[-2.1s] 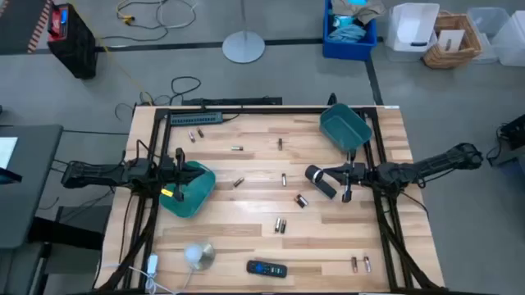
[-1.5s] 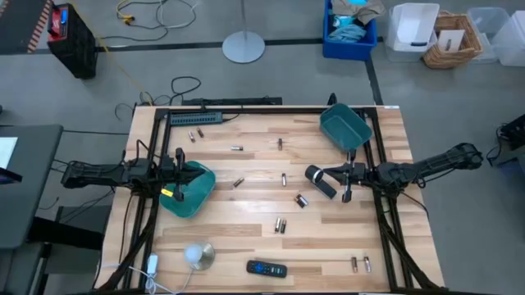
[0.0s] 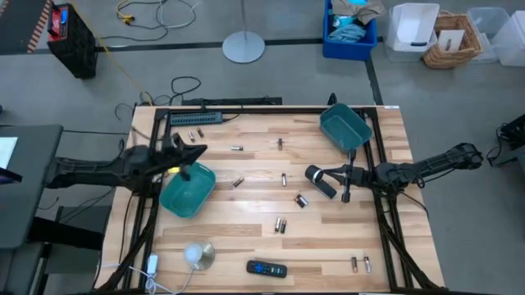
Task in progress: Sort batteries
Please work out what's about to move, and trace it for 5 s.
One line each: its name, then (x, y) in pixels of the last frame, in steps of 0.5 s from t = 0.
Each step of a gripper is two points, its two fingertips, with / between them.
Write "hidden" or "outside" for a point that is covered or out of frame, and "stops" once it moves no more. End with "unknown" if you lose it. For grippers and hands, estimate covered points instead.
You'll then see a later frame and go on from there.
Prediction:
robot's left gripper: (209, 146)/(209, 146) (230, 132)/(230, 132) (238, 140)/(238, 140) (239, 143)/(242, 149) (236, 142)/(240, 149) (235, 143)/(239, 151) (237, 146)/(240, 153) (238, 148)/(242, 155) (240, 152)/(241, 154) (243, 153)/(243, 155) (257, 151)/(257, 152)
robot's right gripper: (323, 172)/(323, 170) (333, 159)/(333, 158) (347, 139)/(348, 137) (341, 136)/(341, 134) stops

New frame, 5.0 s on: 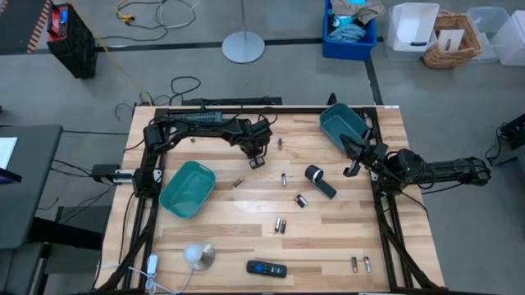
silver battery: hidden hidden (301, 121) (312, 117) (328, 120) (331, 118) (332, 111) (331, 110) (330, 113) (329, 112) (334, 117)
robot's left gripper: (257, 151)/(257, 152) (289, 139)/(290, 141) (304, 123)/(305, 125) (308, 116)/(309, 117) (332, 119)/(333, 120) (333, 117)/(334, 118) (333, 111)/(334, 112) (332, 109)/(333, 110) (331, 114)/(332, 115) (330, 113)/(332, 115) (327, 111)/(330, 113)
robot's right gripper: (340, 136)/(340, 135) (342, 135)/(342, 134) (349, 133)/(349, 132) (352, 132)/(353, 130) (355, 132)/(355, 131) stops

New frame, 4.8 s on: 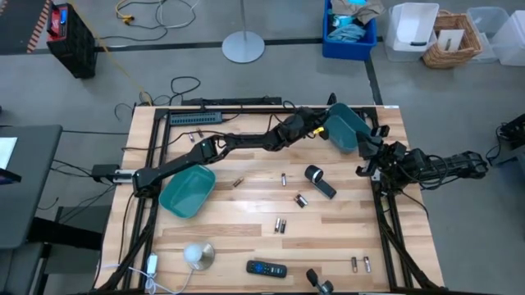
silver battery: (328, 112) (343, 123) (341, 127) (344, 126) stops
robot's left gripper: (328, 112)/(330, 113) (326, 111)/(331, 114) (337, 119)/(340, 124) (336, 138)/(336, 138) (330, 139)/(330, 139) (335, 142)/(335, 142) (309, 141)/(309, 141) (257, 140)/(257, 140) (224, 144)/(224, 144) (220, 147)/(220, 147) (220, 148)/(220, 148)
robot's right gripper: (357, 133)/(358, 131) (357, 133)/(358, 131) (351, 138)/(352, 137) (349, 145)/(349, 144) (347, 146)/(348, 144) (345, 147)/(346, 145) (344, 148)/(344, 146) (317, 140)/(318, 139) (284, 142)/(285, 141) (275, 147)/(282, 143) (272, 147)/(282, 143)

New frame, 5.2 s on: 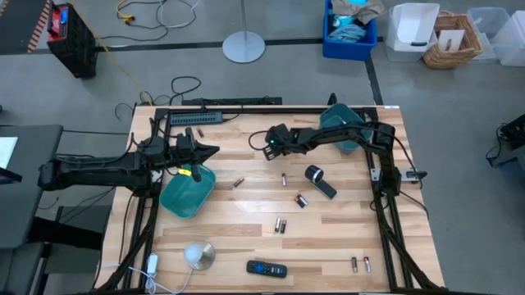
black and copper battery: hidden hidden hidden hidden hidden (236, 165) (209, 177) (196, 187) (191, 186) stops
robot's left gripper: (220, 148)/(220, 148) (220, 148)/(220, 148) (220, 148)/(220, 148) (220, 149)/(220, 149) (220, 149)/(220, 149) (215, 144)/(215, 144) (204, 139)/(204, 139) (204, 139)/(204, 139) (205, 141)/(205, 141) (206, 143)/(206, 143) (225, 150)/(225, 150)
robot's right gripper: (275, 148)/(283, 144) (276, 150)/(278, 149) (274, 155)/(275, 154) (269, 161)/(270, 160) (263, 165)/(264, 164) (235, 171)/(236, 170) (206, 182)/(207, 180) (196, 189)/(198, 182) (196, 194)/(198, 183) (220, 177)/(222, 166) (272, 158)/(277, 149)

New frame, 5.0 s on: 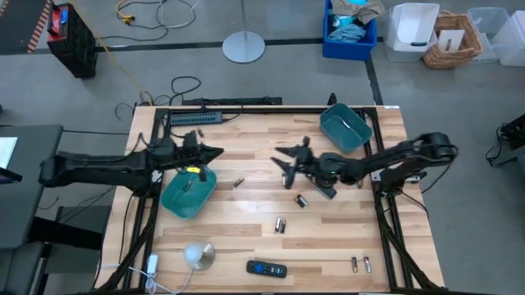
silver battery: (284, 179) (284, 179) (284, 179) hidden hidden hidden hidden hidden hidden hidden (315, 143)
robot's left gripper: (225, 150)/(225, 150) (257, 154)/(257, 154) (283, 161)/(285, 166) (286, 169)/(290, 176) (283, 170)/(289, 176) (282, 177)/(288, 182) (279, 181)/(285, 187) (275, 184)/(278, 189) (283, 182)/(284, 184) (294, 165)/(295, 166) (312, 138)/(313, 140)
robot's right gripper: (272, 158)/(277, 149) (311, 141)/(316, 132) (324, 136)/(330, 127) (324, 136)/(330, 127) (324, 136)/(330, 127) (324, 136)/(330, 128) (324, 136)/(330, 128) (324, 136)/(330, 128) (324, 136)/(330, 128) (324, 138)/(330, 129) (326, 142)/(331, 132)

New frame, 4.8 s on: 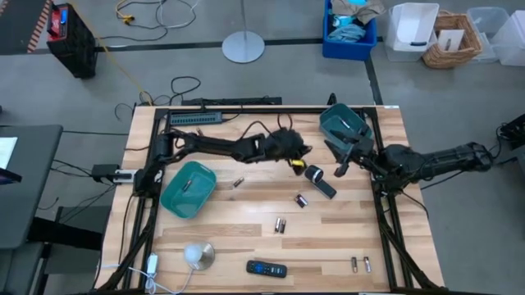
silver battery: (310, 147) (325, 133) (332, 123) (333, 109) (329, 108) (325, 107) (325, 109) (326, 111) (339, 129) (350, 135) (351, 136)
robot's left gripper: (309, 148)/(310, 150) (321, 129)/(322, 130) (332, 122)/(333, 123) (334, 109)/(335, 110) (330, 109)/(331, 110) (325, 108)/(327, 109) (325, 110)/(326, 110) (324, 110)/(326, 111) (324, 110)/(327, 111) (337, 110)/(338, 112) (338, 123)/(338, 123)
robot's right gripper: (325, 140)/(331, 131) (327, 144)/(333, 133) (327, 145)/(332, 134) (327, 144)/(333, 134) (329, 144)/(334, 133) (329, 143)/(334, 132) (329, 141)/(335, 130) (329, 141)/(335, 130) (329, 141)/(335, 130) (325, 152)/(330, 140) (325, 158)/(329, 147)

